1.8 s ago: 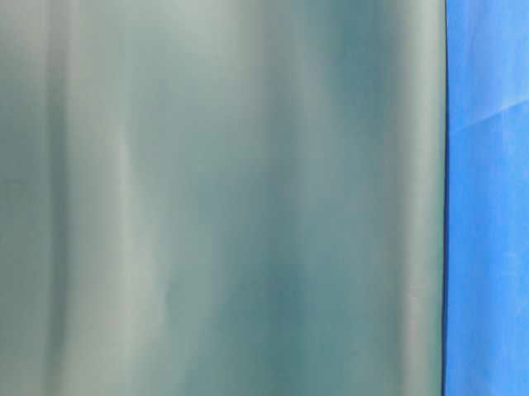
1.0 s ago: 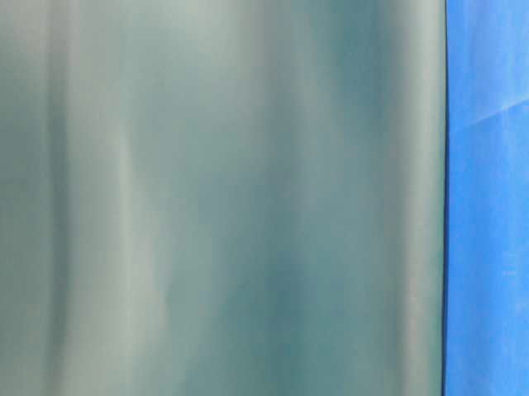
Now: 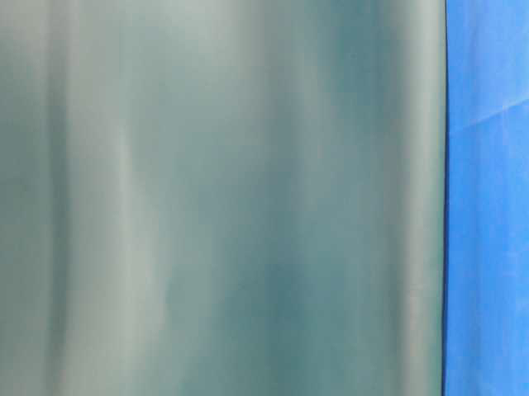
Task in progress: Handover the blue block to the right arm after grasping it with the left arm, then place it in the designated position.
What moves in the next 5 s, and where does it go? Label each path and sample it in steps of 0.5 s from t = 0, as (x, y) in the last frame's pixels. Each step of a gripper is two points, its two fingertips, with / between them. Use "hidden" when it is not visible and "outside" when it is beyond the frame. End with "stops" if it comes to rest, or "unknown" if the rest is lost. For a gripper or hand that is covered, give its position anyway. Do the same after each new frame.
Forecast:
left gripper: outside outside (186, 113)/(206, 129) (279, 98)/(284, 111) (367, 129)/(362, 134) (396, 160)/(392, 164) (397, 159)/(392, 164) (402, 156)/(395, 161) (441, 153)/(436, 162) (527, 153)/(527, 167) (527, 162)/(527, 173)

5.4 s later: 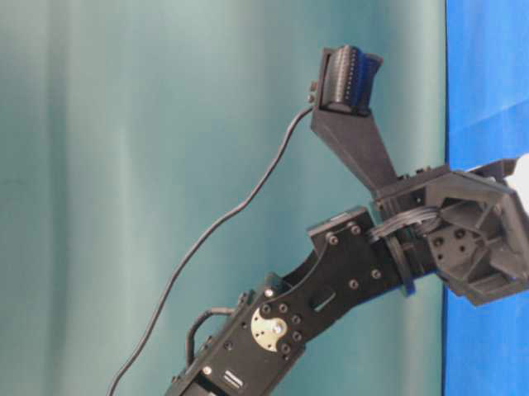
blue block: hidden hidden (518, 168) (379, 176) (275, 182) (275, 183) (275, 183) (264, 183) (209, 198) (153, 223) (151, 226)
left gripper: (527, 169)/(527, 177) (527, 169)/(527, 177) (527, 172)/(527, 175) (413, 179)/(399, 183) (303, 183)/(296, 188) (303, 184)/(297, 189) (303, 184)/(297, 189) (292, 182)/(286, 188) (229, 191)/(232, 197) (161, 210)/(177, 214) (158, 212)/(176, 215)

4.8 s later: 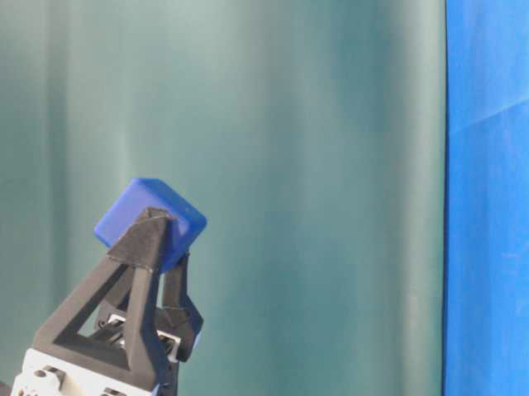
right gripper: outside outside outside outside outside outside outside (99, 46)/(204, 31) (90, 168)/(196, 144) (94, 202)/(198, 180) (97, 236)/(200, 216)

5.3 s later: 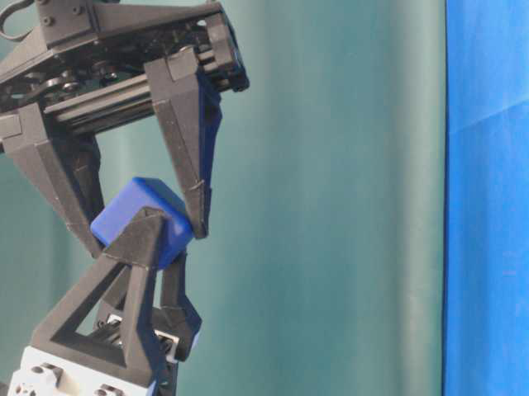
blue block: (143, 224) (141, 203) (139, 183) (137, 99) (143, 77) (148, 55) (150, 48) (148, 50) (162, 45) (199, 30) (234, 15)
left gripper: (154, 211)/(174, 215) (149, 218)/(176, 217) (144, 225)/(179, 220) (142, 231)/(178, 223) stops
right gripper: (99, 256)/(201, 237) (104, 238)/(198, 216) (108, 221)/(196, 194) (107, 134)/(183, 109) (113, 102)/(169, 86) (118, 70)/(154, 63) (120, 58)/(146, 56) (119, 58)/(143, 59) (136, 53)/(158, 54) (177, 42)/(199, 38) (219, 31)/(239, 22)

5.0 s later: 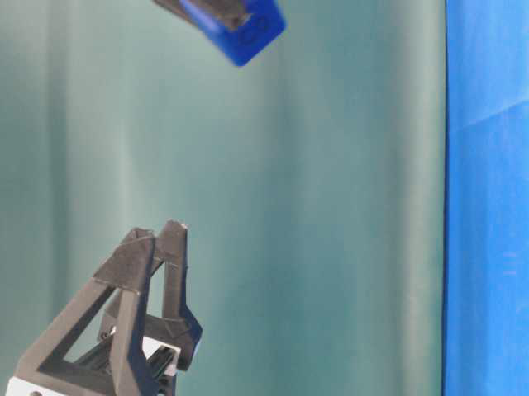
blue block: (234, 15) (247, 3) (247, 3) (333, 48) (446, 114) hidden hidden hidden hidden hidden hidden
left gripper: (143, 231)/(178, 223) (143, 231)/(178, 223) (143, 231)/(178, 223) (143, 231)/(178, 223) (146, 232)/(180, 224) (154, 235)/(186, 226) (158, 236)/(188, 227) stops
right gripper: (218, 31)/(239, 22) (231, 22)/(252, 8) (231, 21)/(252, 8) (324, 75)/(351, 60) (442, 144)/(472, 128) (517, 199)/(527, 183) (527, 217)/(527, 202) (527, 224)/(527, 215) (527, 221)/(527, 216) (494, 205)/(519, 201) (343, 149)/(357, 136)

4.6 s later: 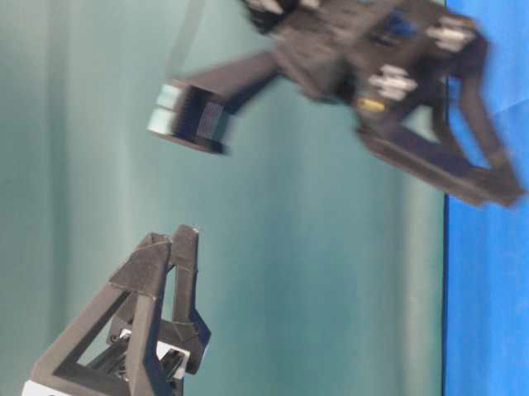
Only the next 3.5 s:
left gripper: (159, 236)/(188, 227) (159, 236)/(188, 227) (158, 236)/(188, 227) (158, 236)/(188, 227) (144, 237)/(177, 227) (136, 236)/(171, 227) stops
right gripper: (479, 200)/(514, 196) (302, 132)/(310, 116) (242, 88)/(234, 64) (212, 90)/(205, 69) (186, 74)/(169, 42) (175, 66)/(153, 30) stops

